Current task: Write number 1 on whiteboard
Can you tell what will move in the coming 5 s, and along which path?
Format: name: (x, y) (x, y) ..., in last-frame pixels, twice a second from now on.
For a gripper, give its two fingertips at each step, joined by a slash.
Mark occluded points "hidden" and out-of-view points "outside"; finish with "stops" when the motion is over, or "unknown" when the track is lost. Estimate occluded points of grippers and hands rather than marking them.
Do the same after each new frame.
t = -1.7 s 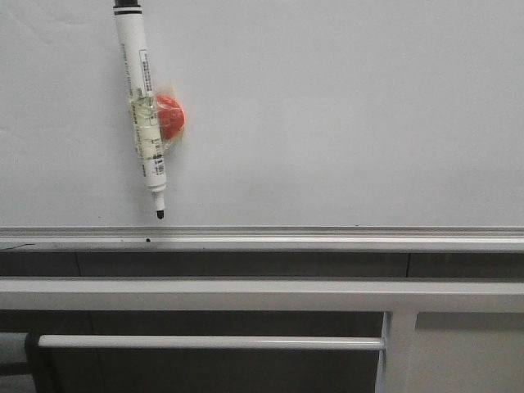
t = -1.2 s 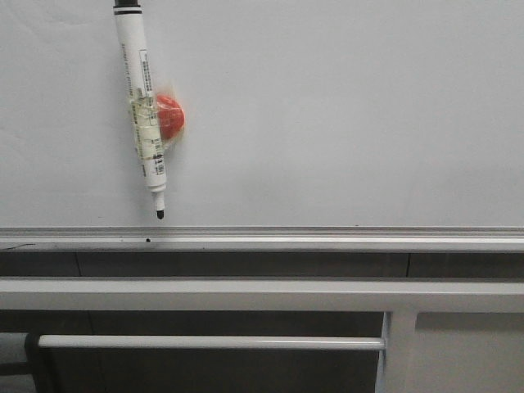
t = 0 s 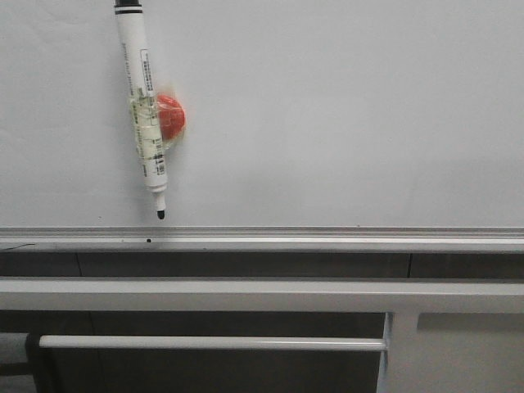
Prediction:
left gripper: outside outside outside outside outside outside outside outside outside (70, 121)/(23, 112) (106, 162)/(65, 154)

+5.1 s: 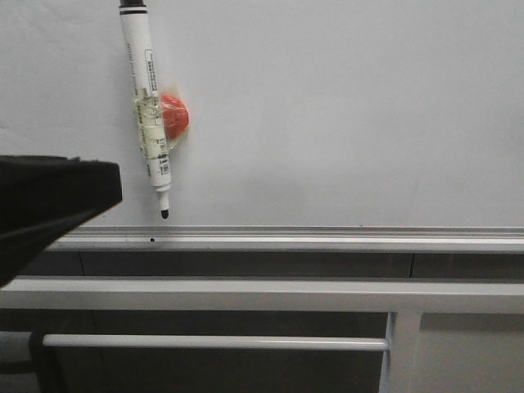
white marker with red magnet: (147, 105) (147, 105) (147, 105) (147, 105) (129, 110) (130, 64) (150, 66) (249, 163) (278, 177) (292, 162) (290, 161)
left gripper: (120, 183)/(82, 175) (161, 201)/(131, 194) (197, 183)/(170, 178) (184, 170)/(153, 167) (166, 179)/(137, 175) (174, 149)/(142, 146) (193, 159)/(161, 155) (259, 268)/(230, 239) (259, 271)/(237, 235) (253, 245)/(237, 207) (247, 235)/(236, 196)

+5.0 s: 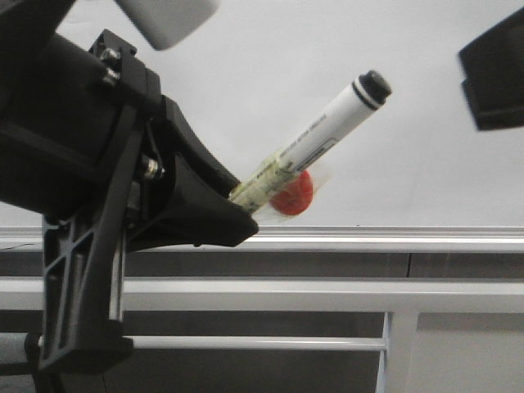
white marker with red magnet: (290, 161) (300, 191) (300, 191) (301, 184) (303, 176) (304, 165) (301, 168) (304, 165) (353, 145) (416, 152) (427, 129)
left gripper: (247, 235)/(236, 196) (249, 260)/(238, 217) (248, 260)/(237, 217) (249, 251)/(239, 209) (250, 241)/(242, 199) (252, 232)/(243, 191) (258, 238)/(242, 172) (206, 185)/(179, 103) (117, 81)/(90, 34) outside outside
right gripper: (468, 81)/(472, 107) (335, 167)/(346, 163) (316, 123)/(331, 123) (314, 111)/(329, 112) (316, 108)/(331, 109) (324, 124)/(336, 123) (329, 145)/(339, 142) (338, 138)/(348, 136) (412, 118)/(419, 113) (501, 129)/(507, 120) (505, 108)/(512, 99)

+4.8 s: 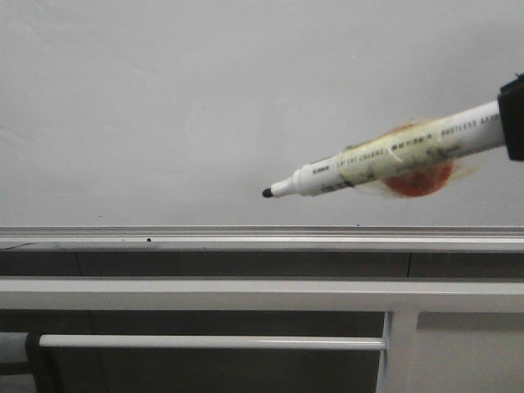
white marker with red magnet: (423, 149) (433, 100) (443, 51) (451, 27) (452, 36) (438, 76) (417, 125) (405, 174) (400, 227) (324, 205) (291, 167)
left gripper: outside outside outside outside outside outside outside outside (56, 222)/(51, 139) (131, 225)/(121, 123) (161, 267)/(160, 161)
right gripper: (505, 127)/(512, 117) (505, 79)/(512, 72) (505, 31)/(513, 28) (514, 7)/(521, 5) (509, 16)/(516, 13) (482, 58)/(489, 55) (457, 111)/(465, 108) (455, 162)/(464, 154) (462, 215)/(472, 203) (371, 185)/(382, 179) (337, 138)/(348, 133)

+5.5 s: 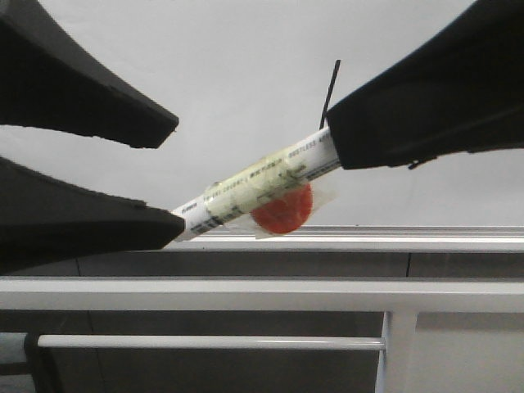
white marker with red magnet: (285, 171) (275, 155) (264, 138) (257, 126) (263, 129) (267, 133) (269, 132) (224, 98) (111, 54) (41, 50) (169, 151)
left gripper: (174, 233)/(169, 133) (183, 226)/(178, 138) (193, 220)/(187, 142) (199, 213)/(194, 147) (198, 203)/(195, 152) (197, 199)/(194, 157) (198, 199)/(195, 158) (172, 178)/(160, 148) (98, 142)/(75, 132) (46, 132)/(18, 126) (162, 214)/(141, 206)
right gripper: (335, 141)/(346, 137) (325, 122)/(336, 119) (315, 102)/(327, 101) (308, 88)/(320, 88) (312, 95)/(324, 93) (313, 95)/(326, 92) (306, 84)/(324, 82) outside outside outside outside

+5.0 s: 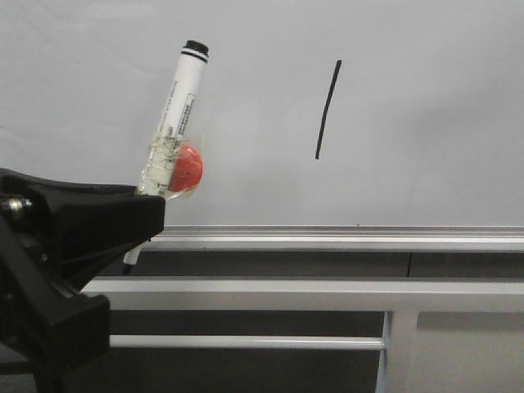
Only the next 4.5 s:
white marker with red magnet: (169, 151) (147, 137) (144, 113) (140, 89) (141, 82) (142, 78) (144, 73) stops
left gripper: (162, 214)/(141, 206) (145, 198)/(123, 192) (148, 176)/(125, 172) (152, 153)/(128, 151) (156, 146)/(132, 143) (159, 142)/(135, 139) (162, 138)/(137, 134) (165, 129)/(139, 126) (124, 124)/(91, 119) (83, 118)/(42, 112)

